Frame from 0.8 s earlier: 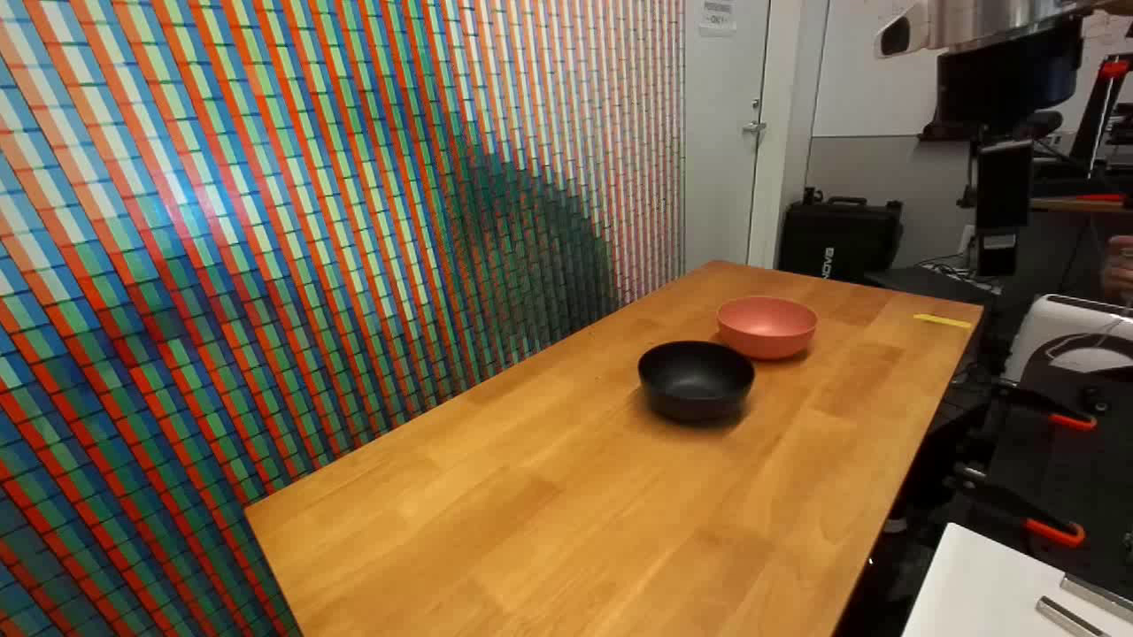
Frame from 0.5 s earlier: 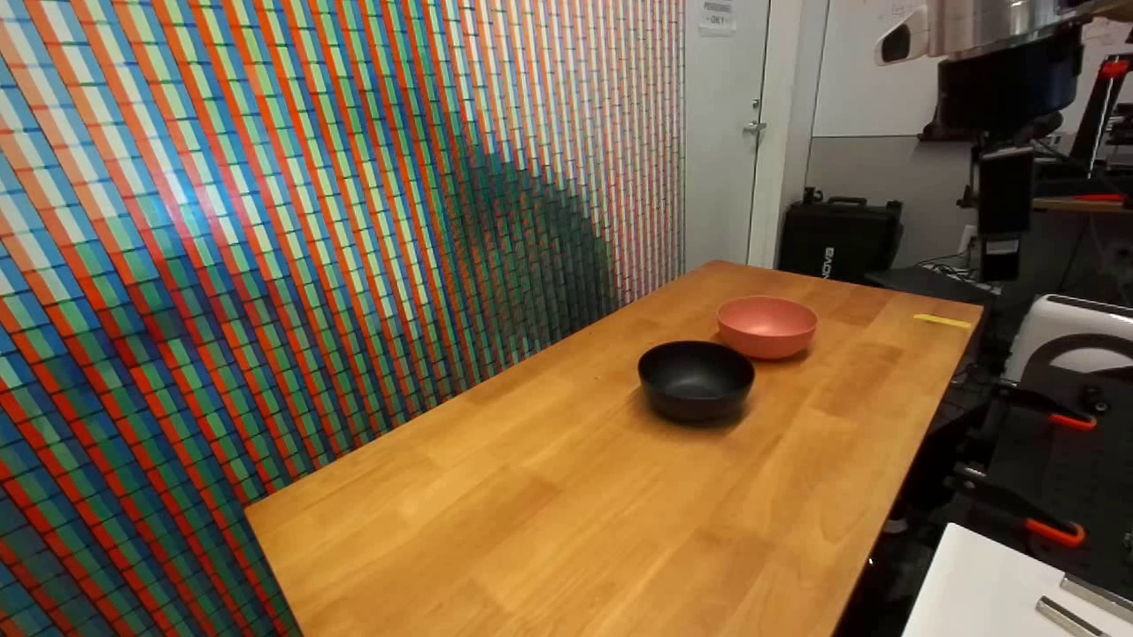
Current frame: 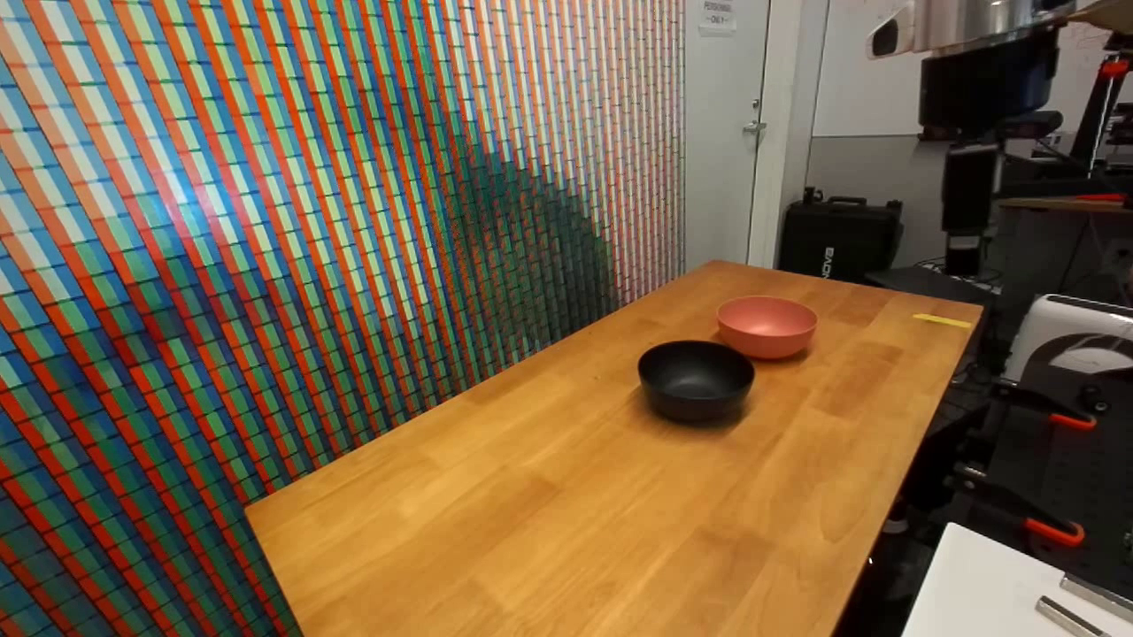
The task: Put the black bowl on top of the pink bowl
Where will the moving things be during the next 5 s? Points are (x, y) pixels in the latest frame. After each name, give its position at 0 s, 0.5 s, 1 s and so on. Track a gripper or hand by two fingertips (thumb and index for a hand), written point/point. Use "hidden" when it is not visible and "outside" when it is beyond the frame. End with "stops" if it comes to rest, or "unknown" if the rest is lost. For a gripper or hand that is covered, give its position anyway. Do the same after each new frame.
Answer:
black bowl: (696, 380) (696, 380) (696, 380) (696, 380) (696, 380) (696, 380) (696, 380) (696, 379) (694, 373) (680, 363) (678, 315)
human hand: outside (1053, 267)/(1043, 294) (1052, 286)/(1040, 300) (1060, 284)/(1046, 291) (1077, 250)/(1065, 264) (1066, 257)/(1053, 277) (1052, 268)/(1040, 294) (1052, 271)/(1041, 294) (1050, 265)/(1037, 290) (1049, 225)/(1033, 247) (1071, 202)/(1055, 214)
gripper: (965, 236)/(960, 271) (820, 192)/(774, 200) (745, 243)/(689, 242) (765, 273)/(709, 276) (775, 292)/(719, 298) (776, 299)/(720, 305) (772, 337)/(718, 344) (764, 369)/(725, 375) (743, 374)/(733, 375) (729, 362)/(724, 362) (726, 314)/(722, 314)

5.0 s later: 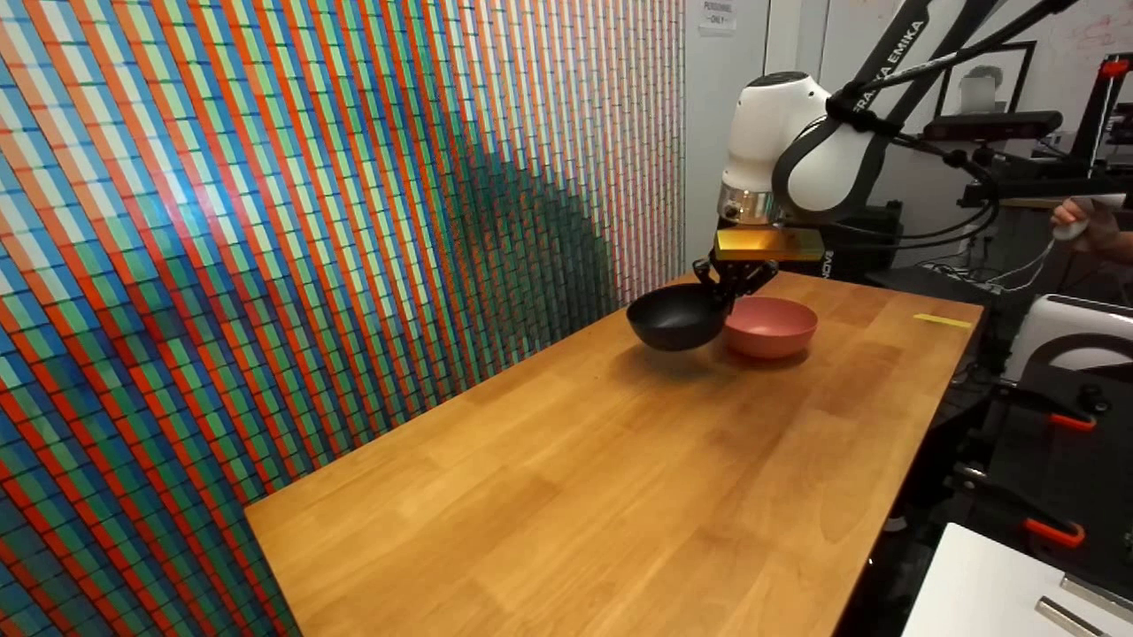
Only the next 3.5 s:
black bowl: (678, 315) (723, 303) (758, 299) (768, 304) (772, 309) stops
human hand: (1071, 202)/(1055, 214) outside outside (1125, 235)/(1109, 256) (1122, 223)/(1107, 242) (1116, 174)/(1103, 190) (1088, 143)/(1072, 163) (1058, 138)/(1042, 157)
gripper: (726, 314)/(722, 314) (758, 280)/(754, 280) (816, 300)/(813, 299) (816, 300)/(813, 300) (833, 302)/(810, 301) (830, 285)/(778, 278) (811, 250)/(753, 243) (825, 210)/(771, 222)

